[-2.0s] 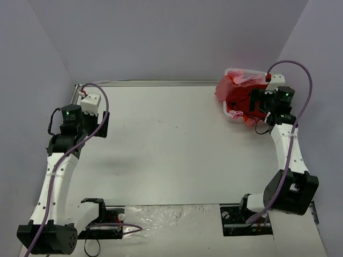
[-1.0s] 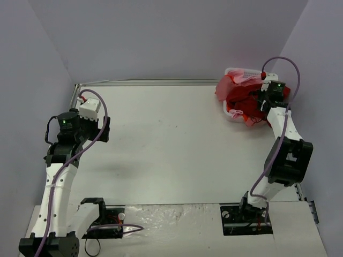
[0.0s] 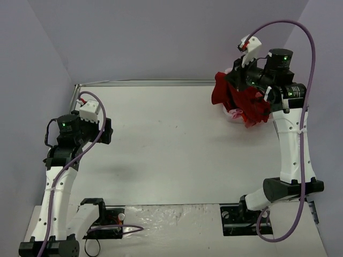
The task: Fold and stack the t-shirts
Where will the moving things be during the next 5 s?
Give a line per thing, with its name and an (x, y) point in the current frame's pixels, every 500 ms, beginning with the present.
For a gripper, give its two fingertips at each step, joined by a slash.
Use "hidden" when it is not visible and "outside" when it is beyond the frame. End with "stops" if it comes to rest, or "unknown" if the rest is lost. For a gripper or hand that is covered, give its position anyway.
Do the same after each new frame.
dark red t-shirt: (241, 97) (221, 124) (220, 126) (222, 125) (223, 124) (210, 133) (194, 146) stops
white laundry basket with pink and orange clothes: (249, 96) (251, 95) (251, 95) (251, 95) (251, 95) (251, 95) (251, 95) (251, 95) (251, 95) (256, 93) (256, 93)
left gripper: (92, 141)/(108, 143) (91, 140)/(107, 142) (91, 140)/(107, 142) (91, 141)/(107, 142) (92, 141)/(108, 143) (90, 141)/(106, 143) (89, 141)/(105, 142) (91, 141)/(107, 143) (92, 141)/(108, 144) (99, 141)/(113, 147) (133, 149)/(136, 161)
right gripper: (227, 78)/(229, 80) (199, 123)/(210, 128) (211, 98)/(221, 111) (227, 104)/(235, 108) (236, 104)/(241, 105) (199, 118)/(202, 120) (197, 113)/(208, 127) (210, 113)/(215, 117) (218, 113)/(221, 114) (228, 113)/(231, 114) (225, 121)/(232, 132)

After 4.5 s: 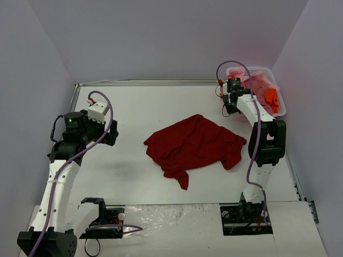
dark red t-shirt: (193, 147) (193, 147) (193, 147) (193, 147) (197, 143) (166, 141) (151, 140) stops
left gripper: (96, 141)/(111, 146) (130, 149)/(135, 160) (158, 159)/(156, 173) (170, 169)/(169, 179) (168, 153)/(168, 157) (136, 135)/(138, 137) (116, 134)/(119, 134) (112, 134)/(116, 134) (111, 134)/(114, 135) stops
right gripper: (228, 112)/(231, 113) (225, 121)/(232, 131) (227, 125)/(234, 142) (233, 124)/(238, 143) (232, 125)/(237, 143) (223, 124)/(229, 142) (189, 138)/(201, 151) (162, 155)/(177, 162) (143, 170)/(161, 171) (137, 176)/(156, 176) (135, 176)/(154, 175)

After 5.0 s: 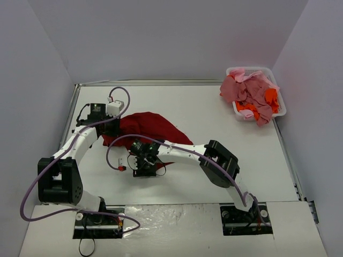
dark red t-shirt: (150, 140) (148, 136) (162, 128) (163, 136) (164, 145) (161, 147) (161, 147) (161, 147) (161, 147) (161, 147) (158, 148)
left gripper: (109, 135)/(113, 135) (109, 135)/(112, 136) (104, 133)/(108, 133) (104, 147)/(107, 147) (106, 154)/(108, 153) (114, 143)/(117, 143) (105, 124)/(112, 136) (125, 134)/(125, 146) (135, 138)/(140, 142) (137, 139)/(141, 140) (132, 136)/(135, 137)
right gripper: (135, 176)/(154, 175) (153, 162)/(158, 163) (217, 110)/(219, 112) (218, 112)/(221, 114) (218, 115)/(221, 117) (212, 119)/(214, 120) (211, 120)/(213, 120) (211, 122)/(214, 123) (211, 123)/(214, 124) (211, 125)/(213, 126) (211, 126)/(214, 127)

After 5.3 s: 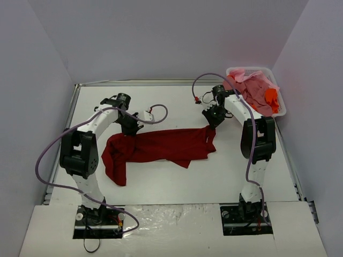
left gripper: (128, 134)/(131, 135) (120, 130)/(123, 130) (112, 125)/(114, 125) (95, 124)/(99, 125) (94, 131)/(97, 132) (94, 133)/(97, 133) (95, 134)/(98, 135) stops
right gripper: (211, 127)/(214, 127) (213, 127)/(215, 127) (215, 126)/(218, 127) (211, 119)/(218, 126) (207, 116)/(217, 129) (210, 134)/(223, 143) (213, 154)/(228, 157) (212, 158)/(227, 157) (211, 157)/(224, 156) (210, 155)/(219, 155) (210, 147)/(213, 148)

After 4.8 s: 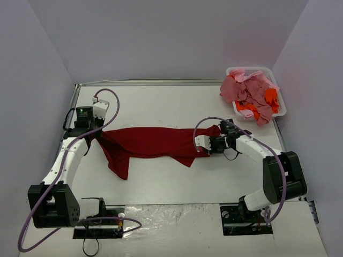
dark red t-shirt: (155, 145) (155, 144) (153, 134) (157, 140) (162, 146) (159, 139) (161, 108) (183, 112) (160, 130) (170, 138) (170, 143)
left gripper: (95, 135)/(98, 135) (96, 136)/(99, 137) (91, 110)/(94, 110) (92, 124)/(95, 125) (93, 139)/(95, 141) (87, 117)/(90, 118) (90, 87)/(93, 88) (83, 106)/(86, 107) (63, 100)/(66, 101) (99, 96)/(102, 96) (106, 114)/(113, 115)
right gripper: (210, 152)/(213, 153) (209, 141)/(212, 143) (215, 96)/(218, 98) (221, 110)/(223, 112) (226, 125)/(229, 128) (227, 100)/(229, 102) (225, 69)/(228, 72) (239, 85)/(241, 88) (259, 71)/(261, 74) (225, 75)/(228, 78) (204, 91)/(212, 103)

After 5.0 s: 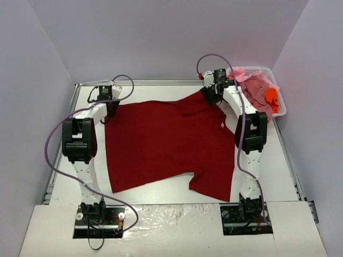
left gripper: (107, 116)/(114, 116) (98, 115)/(107, 116) (98, 121)/(108, 122) (98, 124)/(108, 125) (99, 125)/(109, 126) (99, 126)/(109, 127) (99, 127)/(108, 128) (97, 129)/(106, 130) (98, 129)/(107, 131) (96, 128)/(105, 129) (91, 125)/(101, 126)
right gripper: (203, 92)/(211, 105) (195, 99)/(204, 112) (186, 103)/(195, 114) (186, 106)/(193, 114) (189, 108)/(194, 112) (188, 106)/(192, 107) (183, 97)/(186, 98) (176, 89)/(180, 90) (180, 80)/(191, 81) (186, 71)/(203, 64) (188, 62)/(210, 45)

